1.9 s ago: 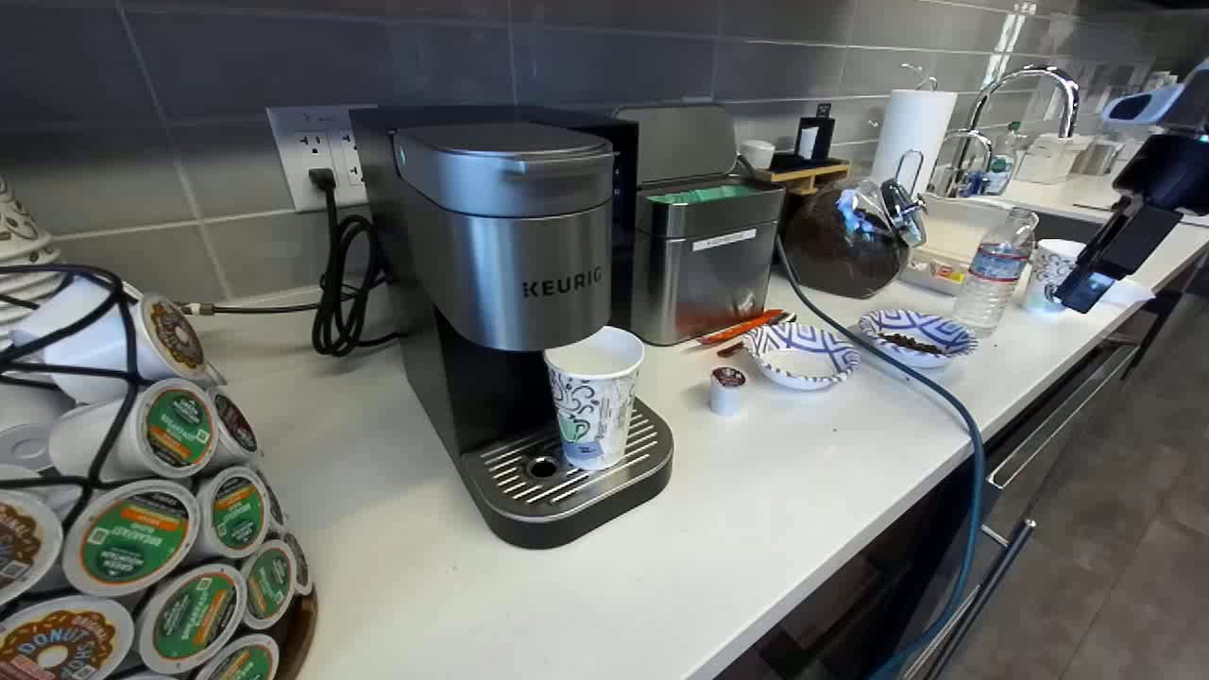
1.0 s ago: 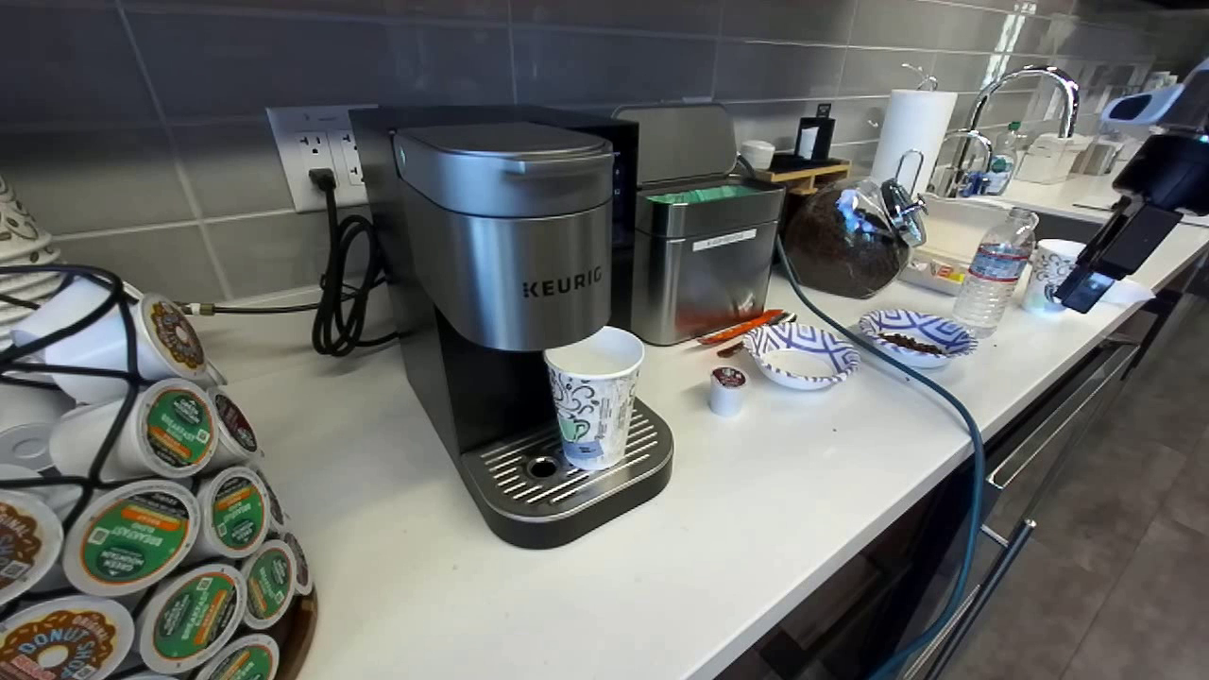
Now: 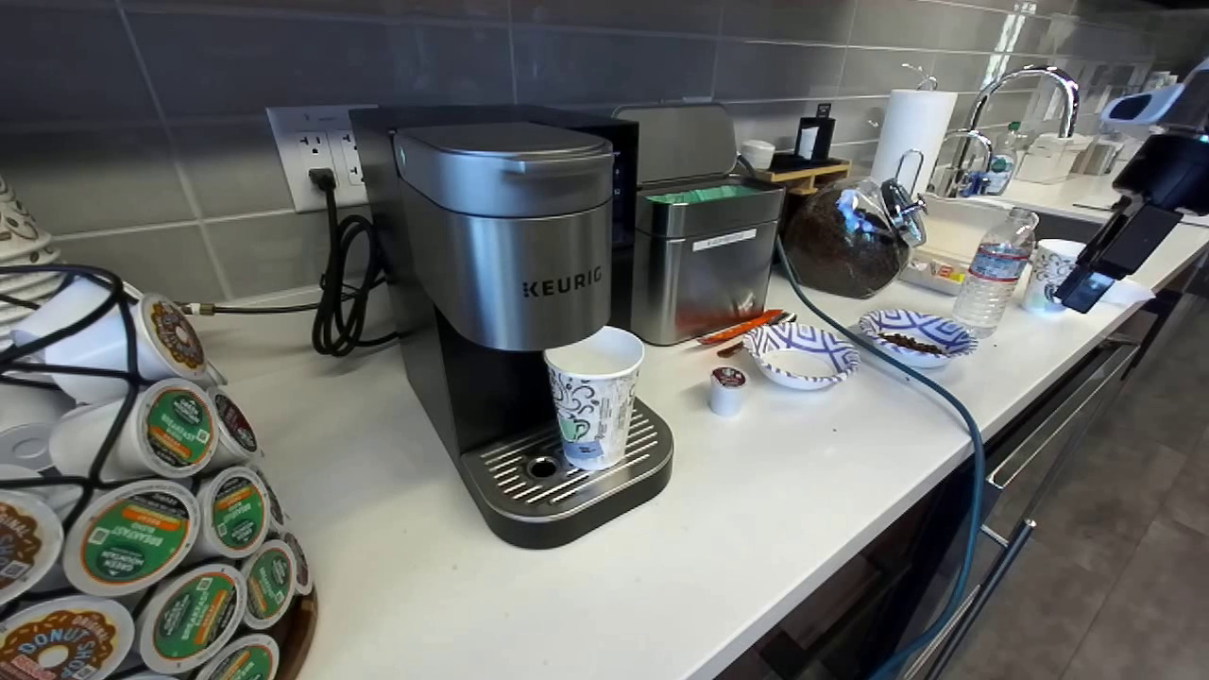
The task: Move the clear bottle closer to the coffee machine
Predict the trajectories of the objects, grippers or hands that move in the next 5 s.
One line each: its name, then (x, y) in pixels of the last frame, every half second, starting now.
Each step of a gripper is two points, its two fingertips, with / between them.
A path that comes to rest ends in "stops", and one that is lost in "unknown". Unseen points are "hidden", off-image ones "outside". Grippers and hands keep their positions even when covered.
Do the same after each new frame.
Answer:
gripper: (1064, 301)/(1073, 310) (1077, 274)/(1079, 280) (1139, 159)/(1119, 162) (1102, 160)/(1079, 174) (1073, 163)/(1049, 170) (1070, 191)/(1042, 202) (1064, 192)/(1036, 205) (1054, 192)/(1029, 203) (1042, 208)/(1020, 218) (1029, 216)/(1013, 223) (1024, 215)/(1015, 219)

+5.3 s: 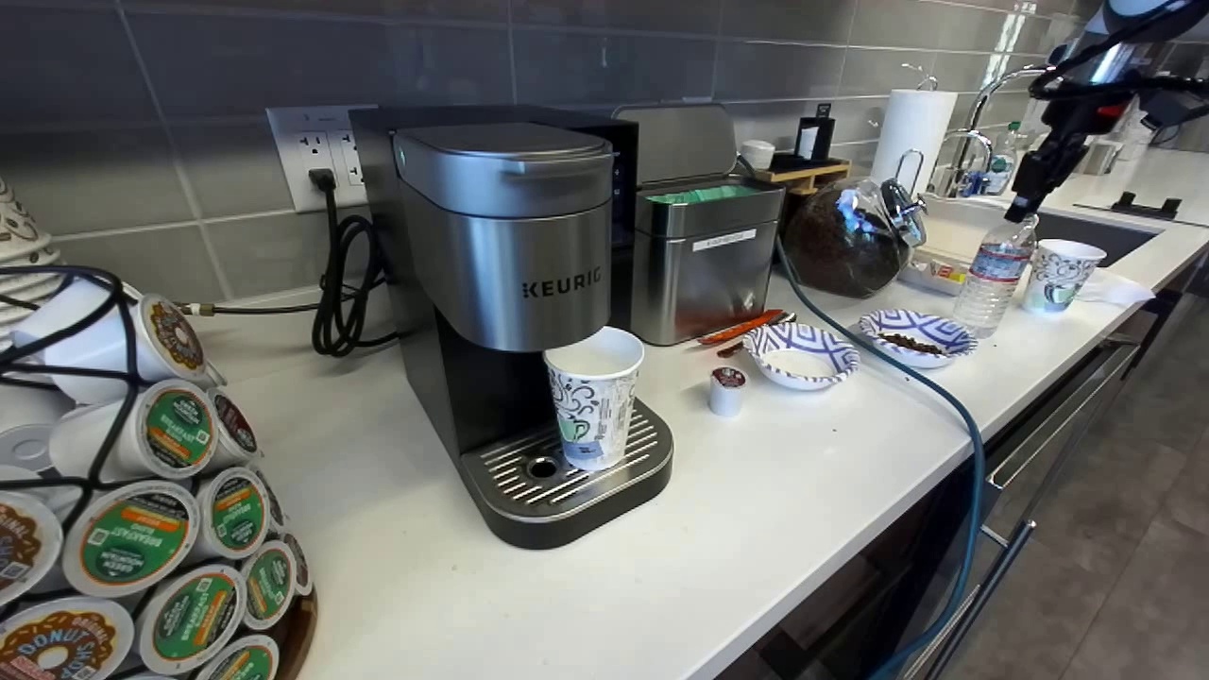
clear plastic water bottle: (994, 274) (996, 263) (986, 255) (971, 268) (959, 277) (866, 272) (774, 273) (726, 283) (688, 298) (669, 317) (673, 325)
gripper: (1026, 215)/(1017, 219) (1030, 197)/(1022, 202) (1015, 183)/(1013, 190) (991, 190)/(999, 197) (988, 193)/(998, 201) (879, 194)/(889, 204) (755, 177)/(768, 188) (710, 192)/(726, 201) (687, 224)/(704, 232) (668, 243)/(685, 251) (660, 225)/(696, 241)

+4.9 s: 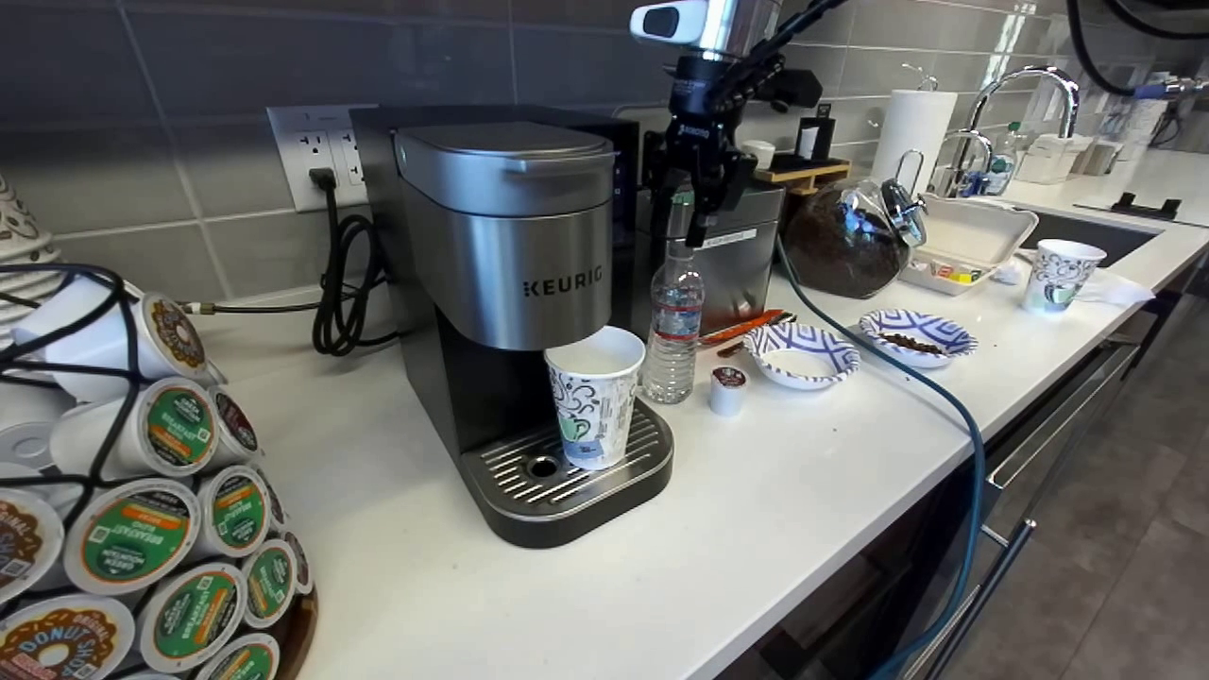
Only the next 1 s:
gripper: (662, 232)/(694, 247) (672, 154)/(720, 179) (729, 124)/(751, 154)

